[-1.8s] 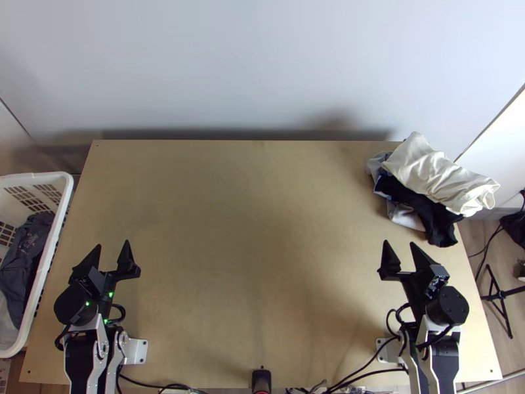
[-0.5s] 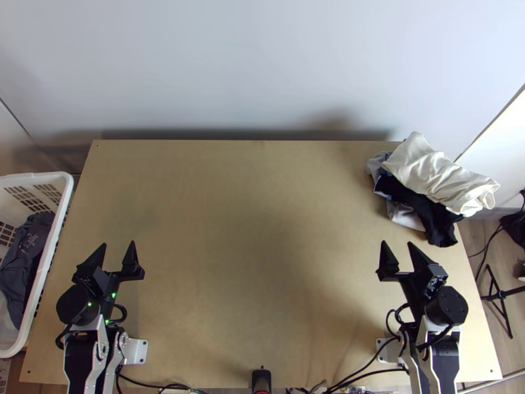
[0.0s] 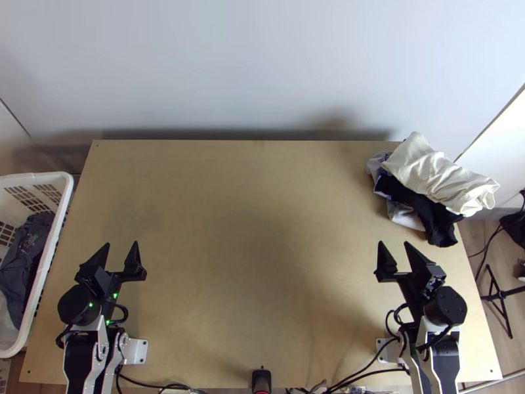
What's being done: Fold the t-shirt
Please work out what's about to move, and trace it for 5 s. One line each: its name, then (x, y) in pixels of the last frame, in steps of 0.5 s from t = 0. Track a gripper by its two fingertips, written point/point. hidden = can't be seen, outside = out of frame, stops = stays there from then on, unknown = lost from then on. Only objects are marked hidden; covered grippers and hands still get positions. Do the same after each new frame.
robot's left gripper: (114, 246)/(142, 245) (109, 246)/(137, 243) (105, 246)/(133, 242) (105, 236)/(134, 235) (76, 188)/(110, 184) (50, 103)/(86, 97) (75, 78)/(109, 73) (50, 108)/(82, 100) (4, 159)/(34, 146) outside/(5, 183) outside/(1, 216)
robot's right gripper: (378, 241)/(405, 241) (383, 239)/(411, 240) (383, 237)/(412, 237) (387, 216)/(419, 214) (398, 160)/(433, 158) (380, 98)/(418, 97) (357, 83)/(394, 81) (351, 80)/(388, 79) (338, 88)/(375, 85) (336, 101)/(373, 96) (333, 106)/(369, 103)

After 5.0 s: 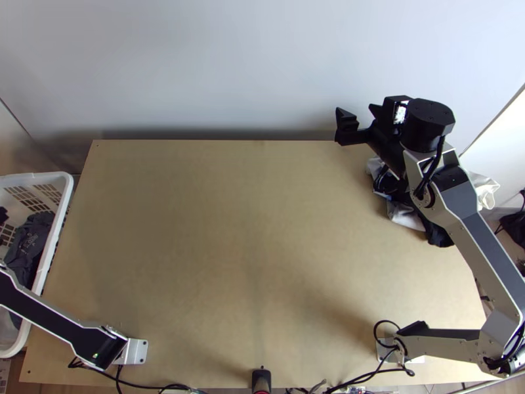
blue-grey t-shirt: (21, 263) (21, 263) (21, 263) (21, 263) (21, 262) (21, 261) (18, 241) (15, 215) (17, 202) (23, 190) (79, 179)
robot's left gripper: outside/(1, 216) outside/(14, 239) (5, 253)/(24, 238) (15, 251)/(34, 237) (30, 254)/(34, 252) (16, 248)/(16, 248) (2, 224)/(3, 224) outside outside outside (66, 155)/(67, 155)
robot's right gripper: (333, 106)/(369, 103) (334, 125)/(370, 119) (335, 142)/(371, 135) (336, 148)/(372, 141) (335, 149)/(371, 141) (332, 153)/(368, 145) (330, 154)/(366, 145) (335, 152)/(371, 143) (341, 148)/(379, 140) (342, 149)/(380, 140) (350, 154)/(388, 145)

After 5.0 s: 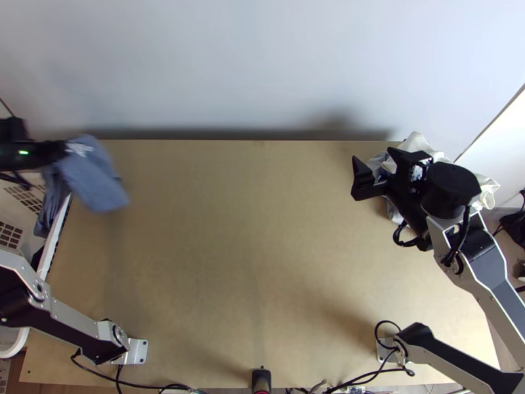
blue-grey t-shirt: (79, 179) (123, 207) (171, 222) (218, 221) (264, 217) stops
robot's left gripper: (66, 155)/(67, 155) (150, 190)/(151, 190) (202, 208)/(203, 209) (253, 206)/(254, 206) (303, 195)/(304, 195) (292, 193)/(302, 193) (253, 188)/(273, 187) (218, 182)/(239, 179) (206, 186)/(229, 184) (193, 189)/(217, 187) (183, 190)/(206, 187)
robot's right gripper: (350, 154)/(388, 145) (355, 163)/(393, 153) (357, 185)/(394, 177) (359, 205)/(394, 198) (363, 224)/(397, 217) (362, 232)/(394, 226) (346, 240)/(375, 232) (334, 246)/(362, 237) (308, 254)/(333, 245) (292, 252)/(316, 242) (301, 229)/(306, 227)

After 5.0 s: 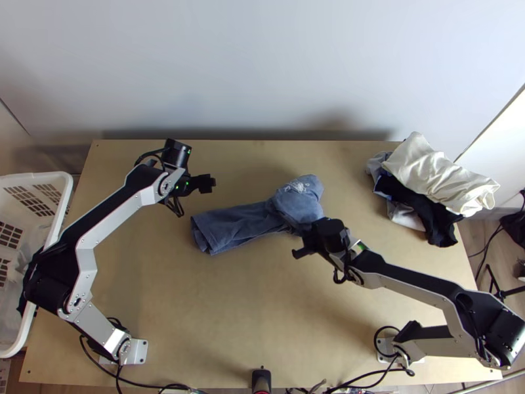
blue-grey t-shirt: (264, 216) (259, 209) (270, 187) (282, 167) (296, 159) (309, 151) (315, 147) (316, 145) (323, 144) (331, 144) (326, 145)
robot's left gripper: (183, 190)/(206, 187) (171, 194)/(195, 190) (165, 197)/(189, 193) (166, 198)/(190, 195) (176, 200)/(201, 200) (234, 211)/(260, 227) (270, 224)/(294, 247) (291, 238)/(316, 257) (294, 244)/(317, 259) (287, 230)/(309, 240) (281, 216)/(300, 223)
robot's right gripper: (301, 229)/(306, 227) (297, 172)/(297, 171) (303, 82)/(303, 82) (307, 54)/(308, 54) (341, 2)/(342, 2) (351, 4)/(352, 4) (352, 9)/(353, 9) (358, 7)/(358, 7) (376, 1)/(376, 1) (376, 9)/(377, 9) (365, 23)/(365, 23)

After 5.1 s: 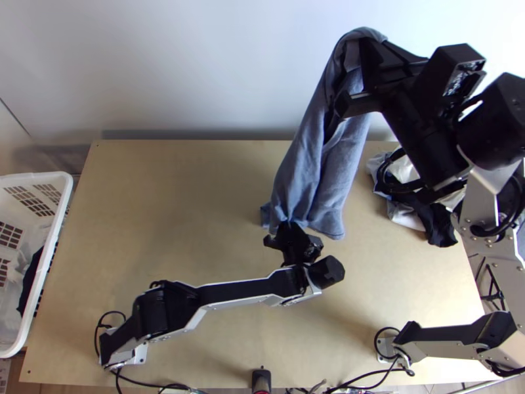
blue-grey t-shirt: (325, 145) (317, 146) (302, 129) (300, 121) (300, 133) (290, 166) (278, 204) (262, 236) (248, 228) (244, 214) (242, 195)
robot's left gripper: (284, 215)/(293, 219) (263, 193)/(263, 193) (189, 132)/(189, 132) (114, 100)/(114, 100) (50, 69)/(50, 69) (42, 112)/(42, 112) (85, 170)/(85, 170) (142, 206)/(142, 206) (140, 190)/(140, 190) (142, 172)/(142, 172) (151, 151)/(151, 151)
robot's right gripper: (362, 26)/(362, 26) (363, 25)/(363, 25) (402, 12)/(403, 12) outside outside outside (506, 149)/(506, 148) (357, 177)/(358, 177) (334, 172)/(334, 172) (344, 142)/(345, 142) (345, 118)/(345, 118)

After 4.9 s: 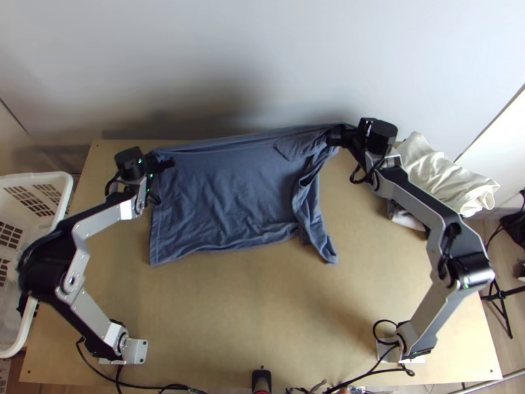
robot's left gripper: (149, 154)/(149, 154) (145, 150)/(148, 149) (118, 166)/(142, 157) (118, 204)/(145, 199) (129, 227)/(156, 225) (139, 228)/(164, 226) (140, 225)/(165, 222) (142, 232)/(168, 230) (161, 235)/(164, 235) (166, 236)/(166, 236) (166, 234)/(166, 234)
robot's right gripper: (345, 121)/(345, 121) (351, 119)/(354, 119) (348, 132)/(375, 137) (336, 190)/(364, 190) (330, 227)/(357, 225) (329, 251)/(355, 247) (322, 258)/(346, 252) (321, 255)/(345, 250) (321, 255)/(346, 250) (319, 255)/(343, 250) (313, 254)/(337, 246)

